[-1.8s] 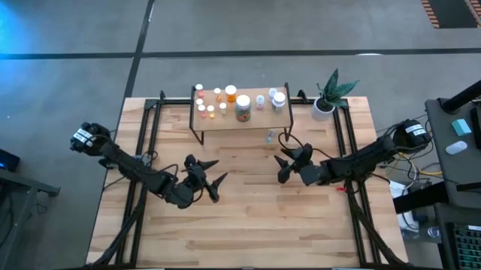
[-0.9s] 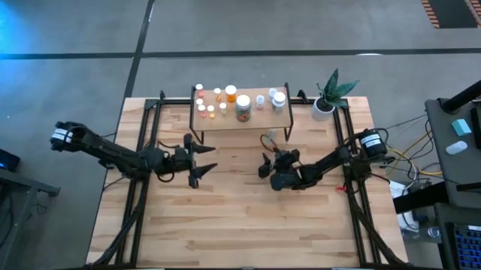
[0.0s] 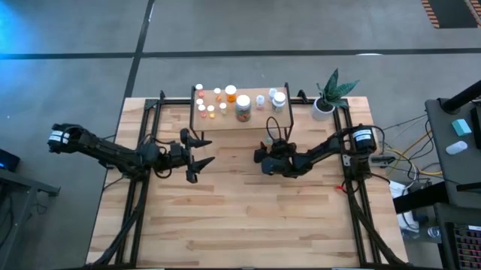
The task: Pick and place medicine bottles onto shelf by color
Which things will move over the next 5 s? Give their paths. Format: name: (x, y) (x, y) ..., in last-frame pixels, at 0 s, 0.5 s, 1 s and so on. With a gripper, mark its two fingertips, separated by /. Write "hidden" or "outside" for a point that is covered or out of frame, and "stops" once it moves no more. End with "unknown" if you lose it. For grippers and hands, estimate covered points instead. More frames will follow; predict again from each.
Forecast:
robot's right gripper: (261, 142)/(272, 140) (260, 141)/(271, 140) (263, 144)/(272, 142) (261, 157)/(266, 155) (259, 167)/(261, 165) (264, 154)/(273, 151) (261, 142)/(276, 140) (261, 139)/(276, 139) (260, 142)/(275, 141) (262, 141)/(274, 140) (264, 143)/(272, 142)

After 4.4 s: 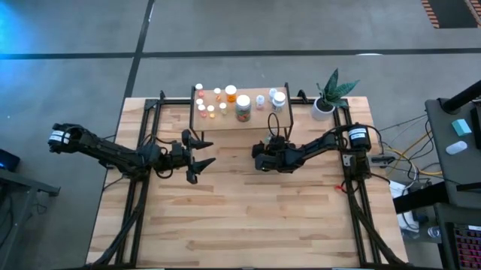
robot's right gripper: (261, 141)/(275, 140) (263, 143)/(272, 142) (263, 148)/(270, 146) (260, 163)/(265, 158) (259, 163)/(266, 159) (259, 155)/(269, 152) (258, 143)/(272, 142) (261, 136)/(274, 137) (262, 139)/(276, 139) (262, 142)/(275, 141) (264, 142)/(274, 141)

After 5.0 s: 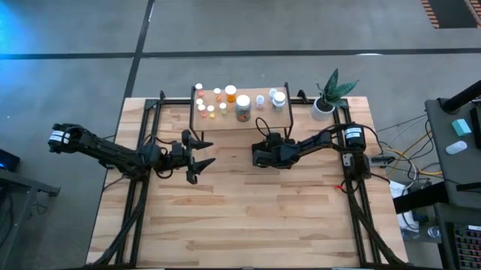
robot's left gripper: (214, 144)/(216, 158) (214, 144)/(216, 158) (214, 144)/(216, 158) (214, 145)/(216, 158) (214, 145)/(216, 158) (214, 145)/(216, 158) (218, 149)/(220, 162) (244, 154)/(249, 165) (259, 151)/(267, 160) (264, 144)/(273, 151) (262, 140)/(274, 148)
robot's right gripper: (264, 142)/(274, 141) (264, 146)/(272, 145) (265, 147)/(273, 145) (266, 147)/(272, 146) (266, 153)/(269, 152) (264, 174)/(265, 172) (272, 168)/(273, 167) (279, 164)/(279, 162) (285, 159)/(285, 157) stops

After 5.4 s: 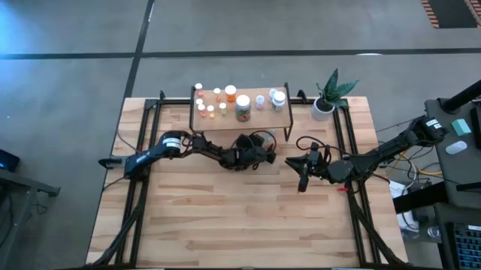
robot's left gripper: (259, 135)/(272, 142) (262, 134)/(275, 141) (264, 136)/(276, 143) (265, 137)/(276, 144) (267, 140)/(275, 145) (269, 143)/(275, 146) (270, 144)/(276, 148) (268, 141)/(278, 147) (264, 135)/(275, 139) stops

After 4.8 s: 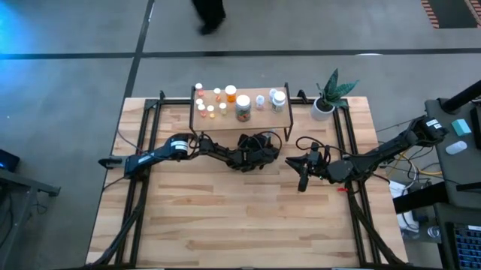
small clear bottle with white cap: (269, 137) (269, 137) (269, 137) (263, 146) (253, 163) (250, 173) (253, 175) (254, 174) stops
robot's left gripper: (262, 134)/(269, 137) (262, 135)/(269, 138) (263, 137)/(267, 139) (262, 148)/(265, 150) (247, 165)/(249, 168) (249, 174)/(250, 177) (253, 176)/(254, 180) (253, 173)/(254, 177) stops
robot's right gripper: (285, 161)/(286, 160) (285, 161)/(286, 160) (285, 161)/(286, 160) (285, 162)/(286, 160) (286, 162)/(286, 161) (285, 159)/(286, 158) (283, 164)/(285, 158) (269, 172)/(271, 164) (269, 168)/(271, 160) (268, 175)/(270, 162) (273, 177)/(271, 163)

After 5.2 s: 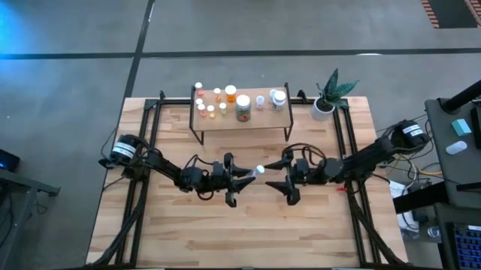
small clear bottle with white cap: (256, 172) (256, 173) (256, 173) (256, 173) (256, 173) (256, 172) (255, 164) (255, 151) (258, 134) (263, 119) (264, 117)
robot's left gripper: (255, 172)/(255, 177) (255, 173)/(255, 177) (255, 173)/(255, 178) (256, 174)/(256, 179) (256, 174)/(256, 179) (255, 171)/(256, 181) (248, 164)/(250, 175) (237, 156)/(240, 165) (226, 153)/(230, 162) stops
robot's right gripper: (265, 181)/(264, 167) (259, 175)/(257, 162) (257, 175)/(256, 164) (257, 174)/(256, 166) (256, 173)/(256, 168) (256, 173)/(255, 167) (255, 166)/(255, 161) (249, 160)/(250, 154) (256, 133)/(258, 128) (260, 115)/(264, 111) (261, 115)/(264, 111)

